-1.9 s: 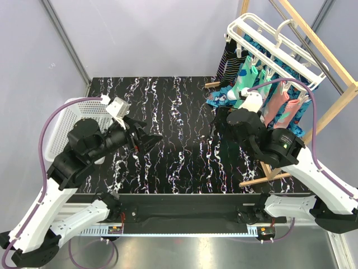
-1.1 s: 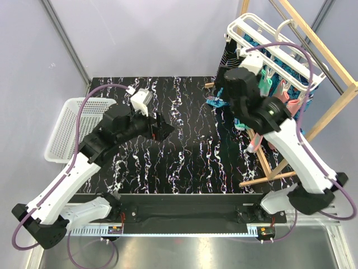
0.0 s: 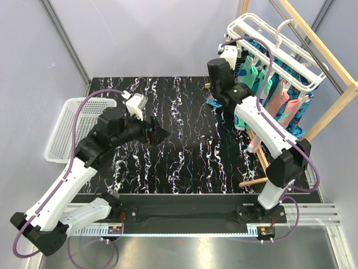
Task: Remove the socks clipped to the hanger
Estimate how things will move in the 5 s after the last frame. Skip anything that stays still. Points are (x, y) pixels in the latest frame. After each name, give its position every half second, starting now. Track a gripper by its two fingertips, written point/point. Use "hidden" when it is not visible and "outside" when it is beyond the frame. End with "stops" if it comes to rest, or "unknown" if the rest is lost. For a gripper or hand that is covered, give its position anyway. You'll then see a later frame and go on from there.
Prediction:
black striped sock: hidden hidden (225, 63) (225, 63) hidden hidden hidden (222, 71) (220, 75) (219, 80) (220, 82)
mint green sock: (244, 80) (243, 81) (242, 82) (244, 80) (244, 80) (244, 79) (243, 81) (242, 84) (242, 87) (243, 91) (242, 92)
robot's left gripper: (153, 126)/(169, 132) (159, 101)/(175, 107) (176, 80)/(191, 84) (162, 101)/(177, 104) (165, 107)/(179, 110) (167, 107)/(180, 110) (171, 106)/(184, 108) (188, 83)/(199, 87) (210, 86)/(218, 90) (214, 88)/(217, 90) (217, 91)/(217, 91)
robot's right gripper: (218, 78)/(227, 79) (232, 84)/(232, 84) (228, 83)/(235, 84) (208, 71)/(220, 71) (215, 67)/(233, 68) (220, 65)/(226, 65) (223, 68)/(223, 68) (226, 72)/(226, 72) (224, 78)/(224, 78) (221, 83)/(221, 83) (218, 82)/(227, 83)

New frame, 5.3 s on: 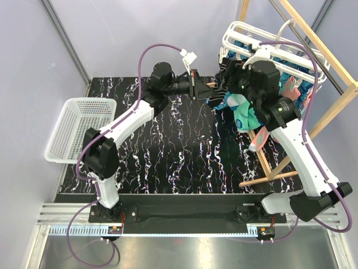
black striped sock: (220, 83) (222, 84) (221, 84) (221, 83) (220, 83) (217, 93) (180, 97) (123, 103) (93, 131) (93, 131) hidden
black striped sock: hidden (232, 83) (231, 83) (231, 83) (230, 83) (230, 82) (230, 81) (229, 77) (228, 70) stops
mint green sock: (242, 92) (242, 92) (242, 92) (242, 91) (242, 91) (242, 91) (242, 91) (242, 89) (242, 84) stops
robot's left gripper: (218, 93)/(218, 93) (218, 94)/(218, 94) (218, 96)/(218, 96) (217, 95)/(217, 95) (217, 95)/(217, 95) (217, 96)/(217, 96) (196, 100)/(196, 100) (113, 99)/(113, 99) (88, 117)/(97, 107) (125, 100)/(140, 94) (137, 117)/(152, 116)
robot's right gripper: (217, 75)/(233, 77) (214, 51)/(230, 54) (214, 55)/(230, 58) (215, 50)/(229, 53) (222, 51)/(225, 52) (223, 51)/(223, 51) (223, 51)/(223, 51) (213, 50)/(227, 54) (212, 60)/(231, 64) (211, 84)/(228, 88) (219, 72)/(234, 78)

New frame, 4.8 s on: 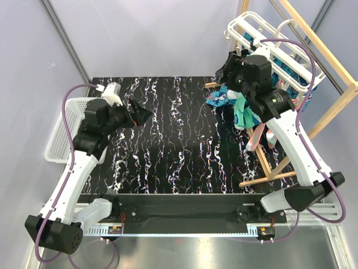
black striped sock: (230, 70) (229, 71) (230, 70) (230, 69) (231, 69) (232, 69) (229, 72) (231, 81) (228, 88) (226, 87) (226, 86)
mint green sock: (242, 82) (243, 83) (244, 80) (243, 81) (244, 80) (244, 80) (244, 82) (242, 91) stops
robot's left gripper: (135, 114)/(151, 112) (137, 116)/(153, 116) (141, 117)/(156, 118) (147, 117)/(161, 119) (147, 117)/(161, 119) (147, 117)/(161, 119) (160, 109)/(174, 113) (192, 98)/(205, 106) (206, 95)/(219, 104) (220, 101)/(220, 101) (221, 103)/(221, 103)
robot's right gripper: (217, 73)/(233, 78) (220, 72)/(234, 77) (227, 74)/(227, 74) (227, 73)/(235, 76) (217, 77)/(229, 81) (226, 74)/(227, 74) (224, 80)/(224, 80) (224, 87)/(224, 87) (224, 92)/(224, 92) (222, 89)/(230, 92) (234, 57)/(250, 64)

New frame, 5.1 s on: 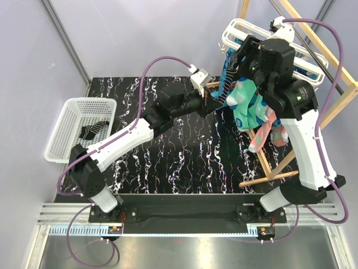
black striped sock: (226, 86) (227, 89) (227, 89) (231, 90) (235, 92) (239, 95) (239, 96) (239, 96) (239, 96) (238, 98) (236, 105)
mint green sock: (242, 90) (242, 91) (242, 91) (245, 90) (247, 91) (249, 92) (249, 92) (249, 92) (249, 92) (248, 90) (244, 87)
robot's left gripper: (222, 104)/(222, 104) (223, 105)/(223, 105) (225, 106)/(225, 106) (229, 109)/(229, 109) (217, 94)/(227, 99) (218, 59)/(231, 61) (230, 68)/(240, 68) (232, 64)/(242, 65) (235, 64)/(244, 65) (239, 61)/(239, 61) (236, 63)/(241, 64)
robot's right gripper: (232, 56)/(249, 62) (229, 60)/(244, 64) (230, 78)/(245, 82) (225, 95)/(230, 97) (233, 99)/(233, 99) (233, 99)/(233, 99) (233, 101)/(233, 101) stops

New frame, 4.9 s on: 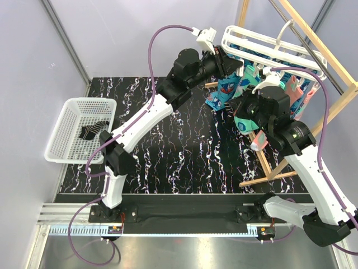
black striped sock: (237, 105) (233, 110) (229, 107) (224, 106) (217, 112) (184, 115) (98, 115) (97, 138) hidden hidden hidden
mint green sock: (244, 87) (243, 85) (243, 79) (243, 78) (244, 80) (245, 81) (246, 81) (244, 82) stops
robot's left gripper: (238, 61)/(240, 62) (213, 87)/(223, 89) (204, 103)/(213, 111) (221, 112)/(227, 121) (226, 118)/(226, 118) (173, 101)/(173, 101) (98, 107)/(98, 107) (87, 126)/(99, 111) (147, 115)/(162, 114) (156, 119)/(169, 120) (156, 118)/(169, 120)
robot's right gripper: (231, 101)/(231, 101) (232, 104)/(232, 104) (229, 99)/(229, 99) (224, 99)/(224, 99) (223, 103)/(224, 104) (221, 103)/(237, 107) (223, 104)/(241, 108) (223, 109)/(243, 110) (229, 96)/(250, 98) (235, 96)/(255, 98) (236, 98)/(257, 98)

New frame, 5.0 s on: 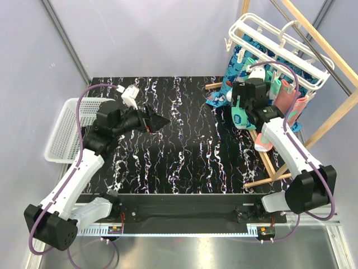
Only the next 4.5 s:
mint green sock: (242, 81) (240, 77) (243, 82) (245, 82) (246, 83) (245, 86) (241, 90) (238, 97) (237, 105) (237, 109)
robot's left gripper: (157, 118)/(169, 120) (165, 121)/(176, 124) (184, 114)/(195, 117) (209, 105)/(224, 108) (228, 110)/(246, 115) (233, 105)/(249, 108) (232, 110)/(232, 110) (233, 113)/(233, 113) (234, 122)/(234, 122) (234, 123)/(234, 123)
robot's right gripper: (236, 98)/(256, 98) (239, 97)/(239, 97) (231, 97)/(240, 97) (229, 98)/(247, 98) (251, 108)/(266, 105) (255, 110)/(269, 106) (258, 101)/(274, 102) (247, 77)/(264, 84) (247, 71)/(265, 77) (243, 69)/(257, 75)

